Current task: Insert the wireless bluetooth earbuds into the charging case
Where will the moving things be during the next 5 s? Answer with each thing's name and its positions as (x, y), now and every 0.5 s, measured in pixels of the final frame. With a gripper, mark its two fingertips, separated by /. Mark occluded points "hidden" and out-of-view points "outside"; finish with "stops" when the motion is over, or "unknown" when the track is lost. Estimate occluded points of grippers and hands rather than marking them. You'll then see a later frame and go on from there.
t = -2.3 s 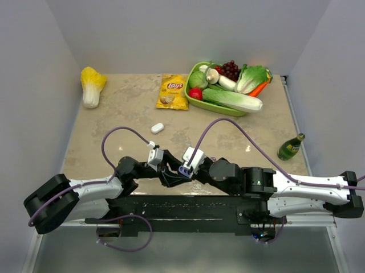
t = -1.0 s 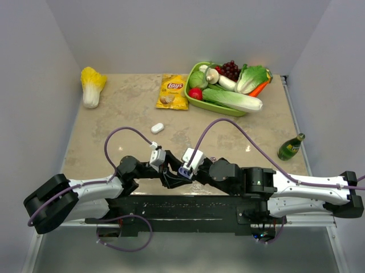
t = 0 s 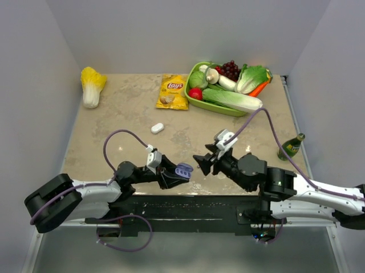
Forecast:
purple charging case: (184, 171) (169, 159) (166, 156) stops
robot's left gripper: (188, 173)/(189, 179) (176, 159)/(178, 166) (173, 156)/(175, 163) stops
robot's right gripper: (194, 154)/(205, 145) (204, 161)/(210, 160) (200, 166)/(207, 164) (210, 159)/(213, 159) (209, 165)/(209, 165) (202, 168)/(202, 168) (200, 169)/(200, 169) (196, 166)/(197, 166) (194, 162)/(201, 160) stops

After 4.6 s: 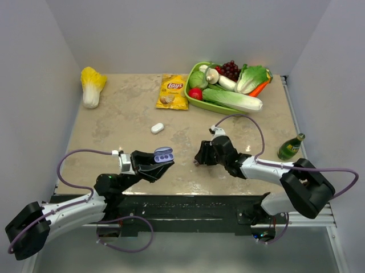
purple earbud: (196, 163) hidden hidden hidden (194, 163) hidden hidden hidden (187, 165) stops
robot's right gripper: (195, 157)/(203, 157) (193, 161)/(201, 161) (191, 161)/(198, 161) (193, 163)/(199, 164) (191, 160)/(197, 162) (192, 161)/(198, 162) (191, 162)/(196, 163) (186, 168)/(191, 168) (184, 168)/(190, 168) (187, 163)/(193, 164) (186, 162)/(192, 162)

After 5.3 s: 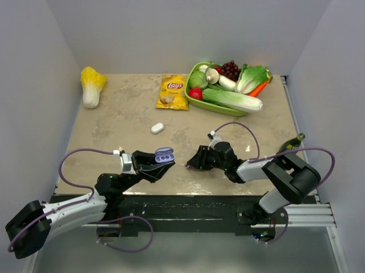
robot's right gripper: (188, 163)/(194, 163) (196, 174)/(196, 174) (192, 171)/(192, 171) (187, 167)/(187, 167) (183, 168)/(188, 166) (184, 162)/(193, 162) (181, 162)/(189, 163) (182, 163)/(188, 166) (182, 161)/(187, 165) stops

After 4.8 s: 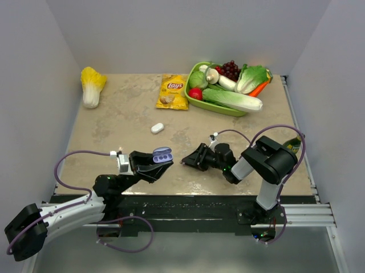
robot's right gripper: (183, 160)/(187, 163) (183, 160)/(187, 162) (184, 160)/(187, 162) (183, 159)/(187, 160) (183, 160)/(187, 161) (183, 162)/(186, 163) (182, 164)/(186, 164) (182, 164)/(186, 165) (181, 165)/(185, 165) (180, 167)/(184, 167) (179, 168)/(183, 168)

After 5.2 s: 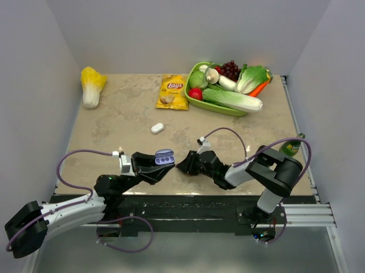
purple charging case: (164, 158) (164, 158) (164, 158) (163, 157) (161, 157) (160, 157) (161, 157) (161, 156) (162, 156) (161, 156) (172, 160)
purple earbud: (176, 165) (175, 165) (174, 165) (174, 165) (174, 165) hidden hidden hidden hidden (186, 155) (199, 147)
robot's left gripper: (172, 156)/(174, 163) (171, 156)/(174, 163) (171, 156)/(173, 163) (171, 156)/(173, 163) (168, 156)/(170, 163) (169, 156)/(171, 163) (169, 156)/(171, 162) (169, 156)/(172, 162) (169, 156)/(172, 162) (169, 155)/(172, 162) (178, 161)/(180, 167)
robot's right gripper: (178, 167)/(182, 167) (178, 169)/(180, 169) (179, 172)/(180, 172) (180, 171)/(188, 170) (179, 169)/(189, 166) (175, 166)/(185, 162) (172, 166)/(180, 161) (172, 163)/(178, 161) (174, 161)/(174, 161) (188, 154)/(188, 154) (202, 146)/(203, 145)

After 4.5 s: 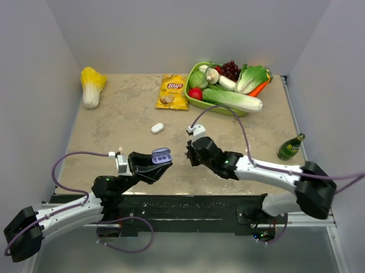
purple charging case: (161, 156) (173, 160) (186, 177) (188, 169) (189, 169) (190, 169) (190, 168) (186, 165) (171, 163) stops
purple earbud: (186, 155) (200, 146) (196, 169) (196, 178) (195, 176) (194, 173) (193, 171) (189, 168) (175, 166) stops
robot's left gripper: (169, 155)/(172, 161) (178, 161)/(180, 167) (189, 180)/(189, 186) (193, 171)/(192, 178) (195, 172)/(193, 180) (196, 173)/(194, 180) (197, 170)/(195, 178) (193, 166)/(193, 173) (178, 164)/(179, 170) stops
robot's right gripper: (188, 154)/(188, 154) (202, 146)/(202, 145) (199, 167)/(199, 167) (197, 175)/(197, 175) (199, 172)/(199, 172) (196, 172)/(196, 172) (195, 172)/(196, 169) (213, 152)/(219, 147) (218, 165)/(219, 165) (214, 165)/(214, 165) (210, 163)/(211, 163)

